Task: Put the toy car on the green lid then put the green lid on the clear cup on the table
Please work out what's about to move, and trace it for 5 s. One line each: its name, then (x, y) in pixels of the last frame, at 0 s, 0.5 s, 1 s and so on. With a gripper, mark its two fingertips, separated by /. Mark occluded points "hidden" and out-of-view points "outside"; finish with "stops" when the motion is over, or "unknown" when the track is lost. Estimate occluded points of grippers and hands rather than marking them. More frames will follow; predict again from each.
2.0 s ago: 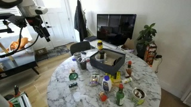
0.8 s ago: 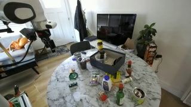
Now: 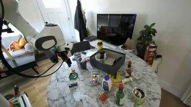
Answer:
dark green toy car: (73, 85) (73, 85) (73, 85) (73, 85) (73, 85) (73, 85) (73, 84) (72, 82) (73, 75) stops
gripper: (70, 66)/(65, 62) (70, 67)/(65, 62) (71, 68)/(66, 63) (72, 77)/(68, 71) (73, 85)/(69, 79) (76, 87)/(72, 81) (76, 87)/(74, 83) (75, 83)/(74, 81) (74, 75)/(73, 74) (75, 74)/(74, 72) (74, 75)/(73, 73)

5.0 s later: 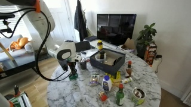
gripper: (74, 75)/(73, 73) (75, 76)/(73, 73) (76, 77)/(72, 72) (78, 78)/(73, 73) (79, 80)/(73, 75) (78, 81)/(73, 77) (78, 81)/(75, 78) (78, 80)/(73, 76) (78, 80)/(75, 77) (77, 78)/(77, 78) (77, 78)/(77, 78)

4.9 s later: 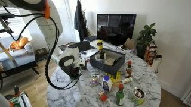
dark green toy car: (74, 76) (73, 77) (73, 70) (73, 63) (75, 59) (79, 58) (81, 59) stops
round green lid: (74, 76) (73, 78) (73, 71) (73, 63) (75, 60) (79, 59) (81, 59) stops
gripper: (77, 78)/(77, 78) (76, 80)/(76, 80) (74, 75)/(74, 75) (76, 65)/(75, 65) (78, 60)/(78, 60) (81, 60)/(81, 60) (84, 61)/(84, 61) stops

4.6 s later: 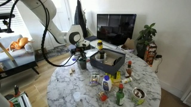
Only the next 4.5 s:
gripper: (85, 61)/(85, 61) (85, 61)/(85, 61) (85, 62)/(84, 61) (86, 62)/(84, 59) (87, 63)/(85, 60) (87, 64)/(85, 61) (87, 65)/(85, 61) (87, 64)/(85, 59) (86, 60)/(84, 55) (78, 53)/(76, 48)

